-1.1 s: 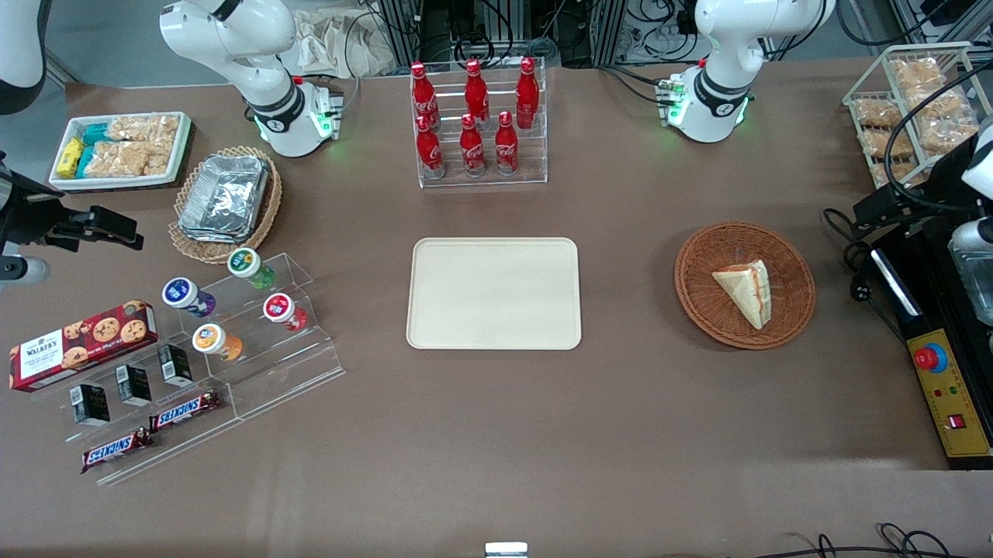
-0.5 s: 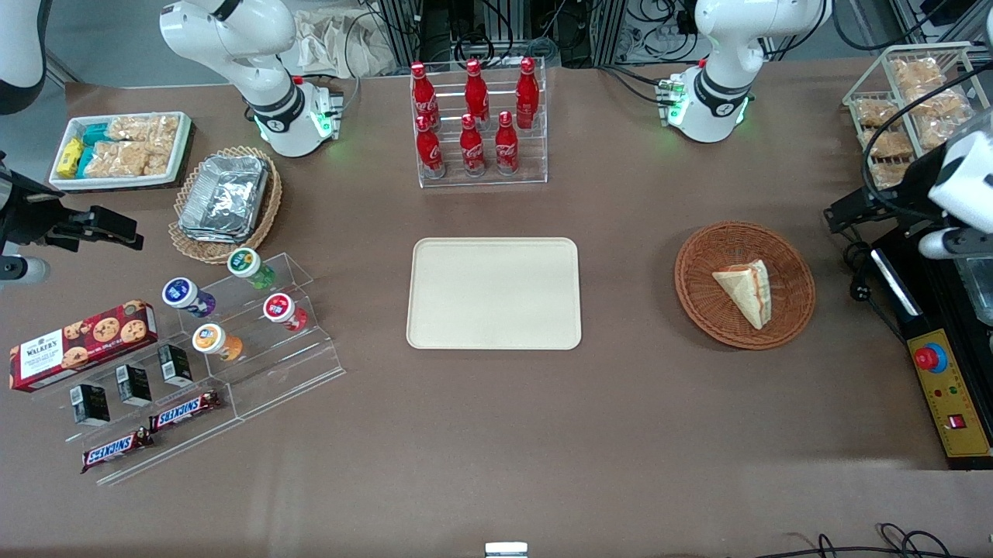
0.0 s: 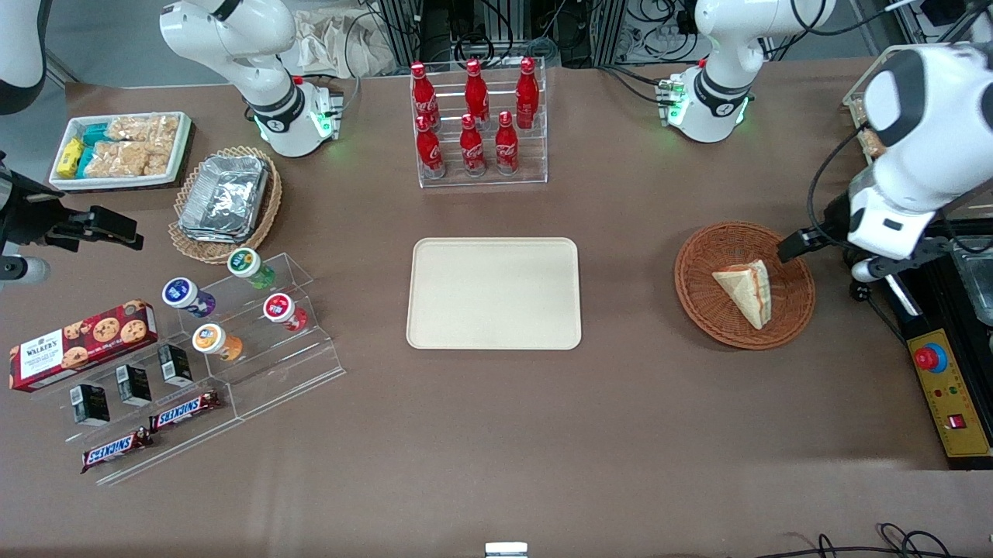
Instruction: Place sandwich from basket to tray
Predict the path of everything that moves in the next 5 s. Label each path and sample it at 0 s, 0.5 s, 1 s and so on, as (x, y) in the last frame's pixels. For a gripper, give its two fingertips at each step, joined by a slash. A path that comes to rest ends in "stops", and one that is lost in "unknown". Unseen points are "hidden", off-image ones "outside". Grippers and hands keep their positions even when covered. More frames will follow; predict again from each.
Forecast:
triangular sandwich: (748, 290) (748, 290) (748, 290) (747, 290) (749, 289) (785, 266) (776, 247) (670, 252) (605, 272) (576, 289) (564, 297)
gripper: (781, 260)/(825, 243) (768, 273)/(799, 248) (748, 285)/(774, 260) (738, 293)/(759, 271) (730, 286)/(740, 278) (790, 248)/(802, 244) (765, 232)/(779, 227) (654, 236)/(667, 230) (592, 258)/(602, 253) (565, 274)/(575, 270) (556, 287)/(566, 284)

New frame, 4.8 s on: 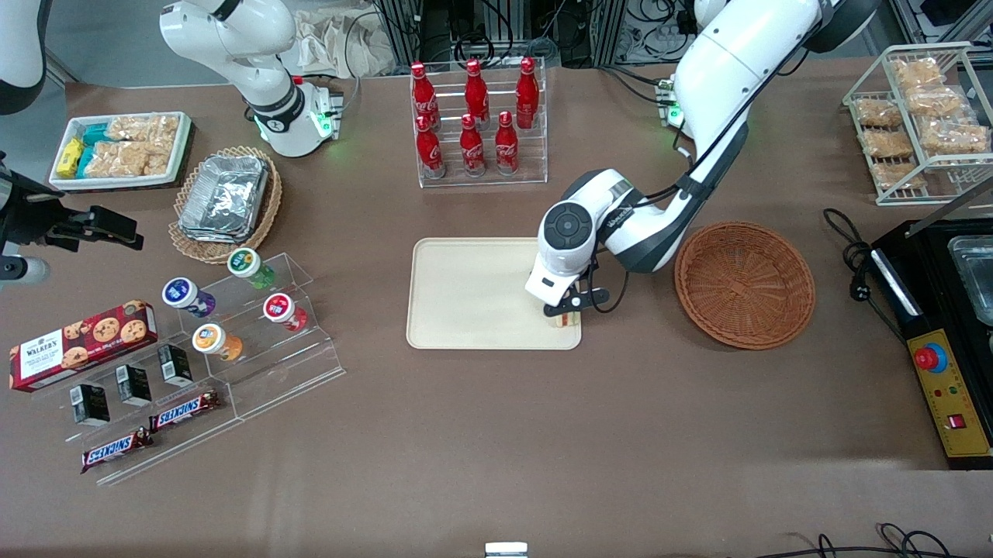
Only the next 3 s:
gripper: (557, 283)/(568, 280) (552, 288)/(568, 284) (542, 292)/(581, 282) (560, 277)/(603, 260) (646, 244)/(699, 225) (754, 226)/(814, 216) (831, 212)/(896, 211)

